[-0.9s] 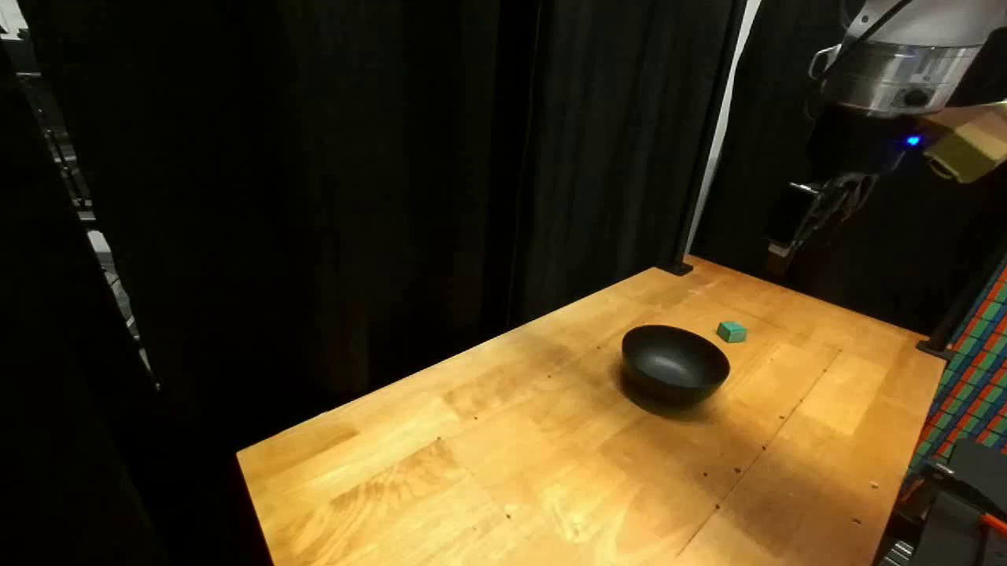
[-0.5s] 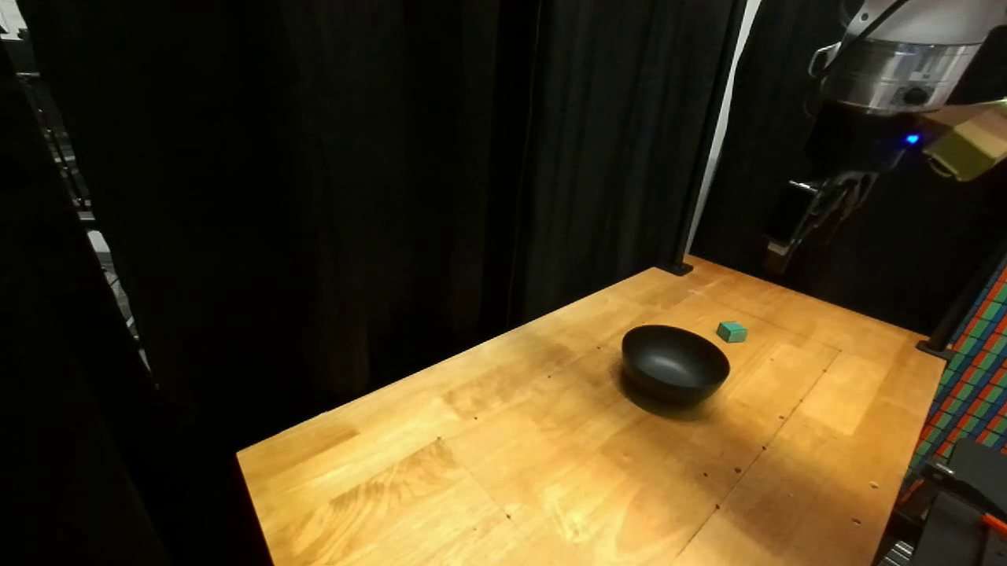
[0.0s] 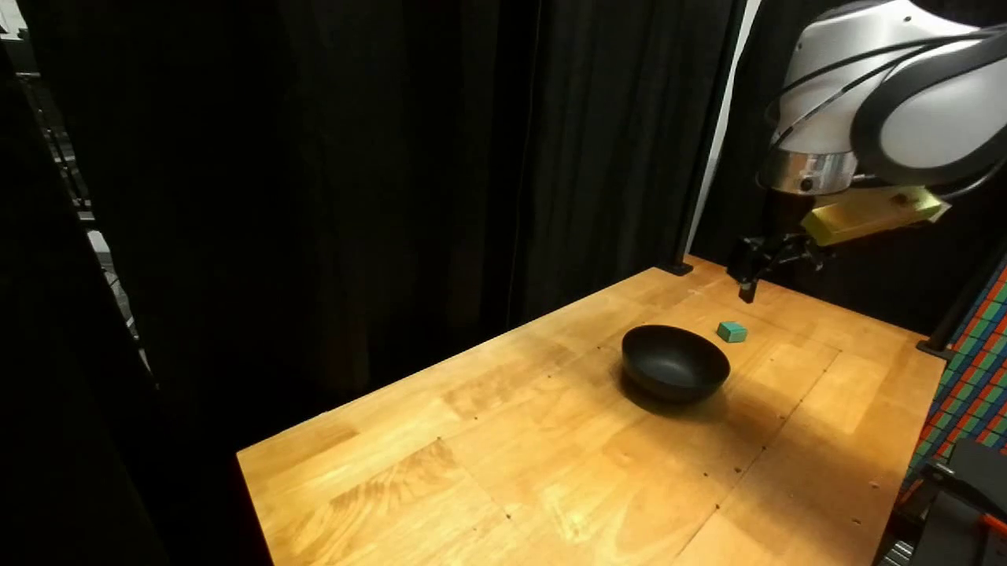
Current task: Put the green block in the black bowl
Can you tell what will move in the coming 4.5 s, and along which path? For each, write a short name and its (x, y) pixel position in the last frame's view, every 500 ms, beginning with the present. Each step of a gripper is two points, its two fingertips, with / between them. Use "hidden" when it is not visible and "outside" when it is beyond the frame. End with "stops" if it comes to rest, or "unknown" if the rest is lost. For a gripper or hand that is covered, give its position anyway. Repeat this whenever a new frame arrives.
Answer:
green block: (732, 332) (732, 332) (732, 332) (732, 332) (732, 332) (729, 329) (722, 324) (692, 305) (661, 335) (653, 368)
gripper: (801, 284)/(748, 300) (766, 315)/(713, 318) (744, 332)/(697, 326) (760, 333)/(715, 326) (753, 344)/(719, 337) (751, 343)/(714, 329) (744, 341)/(721, 331) (702, 311)/(686, 302) (677, 321)/(653, 312) unknown

